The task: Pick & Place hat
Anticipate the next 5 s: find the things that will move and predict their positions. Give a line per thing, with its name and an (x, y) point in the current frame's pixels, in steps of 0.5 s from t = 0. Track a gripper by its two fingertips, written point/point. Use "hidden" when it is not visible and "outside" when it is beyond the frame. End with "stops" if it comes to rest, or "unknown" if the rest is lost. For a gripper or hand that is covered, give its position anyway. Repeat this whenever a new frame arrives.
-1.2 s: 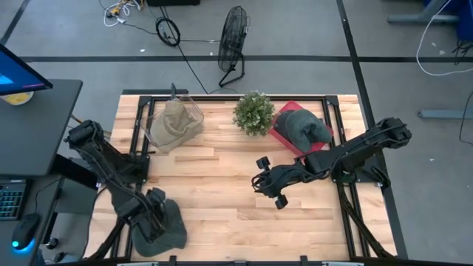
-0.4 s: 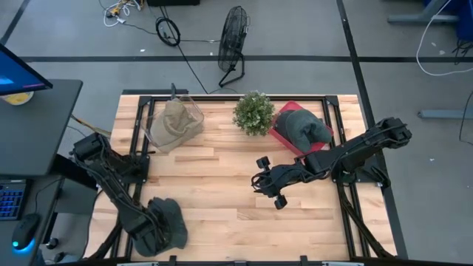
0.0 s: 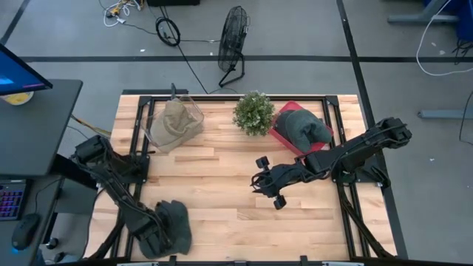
dark green cap: (164, 229) (199, 208) (214, 196) (224, 188) (230, 184) (256, 175) (284, 156) (304, 133) stops
robot's left gripper: (160, 226)/(163, 228) (195, 200)/(195, 200) (220, 183)/(220, 183) (227, 174)/(227, 174) (230, 173)/(230, 174) (229, 160)/(231, 168) stops
robot's right gripper: (253, 191)/(251, 186) (244, 195)/(240, 184) (230, 193)/(228, 180) (233, 184)/(232, 173) (234, 173)/(234, 173) (252, 168)/(252, 168) (296, 137)/(296, 136) (314, 122)/(314, 121) (308, 125)/(308, 125) (312, 127)/(312, 123) (309, 119)/(313, 109)

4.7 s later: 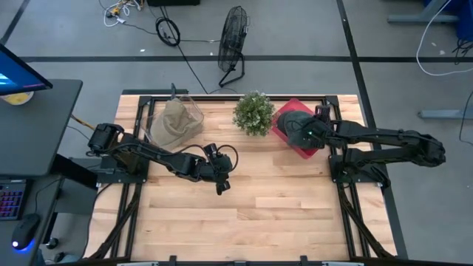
robot's left gripper: (228, 159)/(231, 168) (228, 160)/(231, 168) (228, 160)/(231, 168) (228, 160)/(231, 168) (228, 160)/(231, 168) (215, 145)/(219, 154) (195, 142)/(199, 150) (189, 148)/(190, 156) (186, 147)/(187, 156) (187, 147)/(188, 156) (187, 151)/(187, 160)
robot's right gripper: (313, 125)/(313, 119) (294, 123)/(298, 114) (290, 135)/(291, 135) (300, 131)/(300, 131) (306, 136)/(306, 136) (301, 127)/(301, 127) (296, 141)/(296, 141) (293, 159)/(293, 159) (298, 157)/(298, 157) stops

